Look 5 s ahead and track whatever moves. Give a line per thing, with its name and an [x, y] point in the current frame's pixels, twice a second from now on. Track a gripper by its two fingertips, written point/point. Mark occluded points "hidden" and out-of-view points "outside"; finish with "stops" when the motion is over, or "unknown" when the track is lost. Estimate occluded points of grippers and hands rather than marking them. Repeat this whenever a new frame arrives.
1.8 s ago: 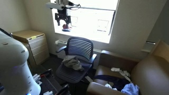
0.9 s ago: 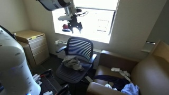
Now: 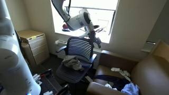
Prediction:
gripper: [100, 47]/[94, 47] [107, 68]/[102, 67] [108, 70]/[102, 68] [110, 80]/[103, 76] [111, 81]/[103, 77] [109, 79]/[101, 76] [111, 79]/[103, 76] [112, 79]/[106, 74] [102, 81]/[98, 76] [99, 81]/[95, 76] [97, 80]/[94, 75]

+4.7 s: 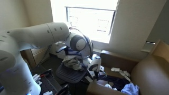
gripper: [97, 80]/[94, 75] [96, 79]/[93, 74] [98, 77]/[96, 72] [99, 77]/[97, 72] [100, 80]/[98, 74] [97, 82]/[96, 77] [98, 82]/[96, 77] [100, 82]/[98, 77] [98, 81]/[96, 75] [95, 77]/[93, 72] [88, 74]/[86, 69]

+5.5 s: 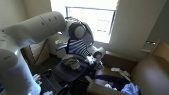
gripper: [89, 74]/[87, 69] [101, 66]/[97, 63] [101, 51]/[96, 47] [87, 42]/[83, 37] [74, 58]/[70, 52] [69, 66]/[64, 62] [69, 61]/[64, 58] [74, 60]/[70, 57] [74, 57]/[69, 54] [71, 62]/[67, 59] [70, 61]/[67, 59]

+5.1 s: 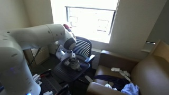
khaki garment: [72, 63] [72, 62] [77, 53] [85, 40] [103, 26] [121, 24] [122, 30] [124, 50] [126, 66] [123, 70] [124, 77]
gripper: [70, 61]/[68, 59] [72, 55]/[72, 55] [79, 40]/[79, 39] [89, 22]/[89, 22] [106, 4]/[106, 3] outside outside [127, 24]/[126, 24] [124, 37]/[123, 37] [128, 46]/[127, 46] [129, 64]/[128, 64]

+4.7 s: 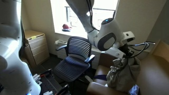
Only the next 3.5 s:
khaki garment: [124, 75] [125, 78] [127, 84] [129, 89] [129, 89] [127, 90] [126, 91] [125, 92]
gripper: [128, 57]/[127, 57] [128, 65]/[127, 65] [137, 72]/[136, 72] [145, 89]/[144, 89] [144, 92]/[141, 92] outside outside outside

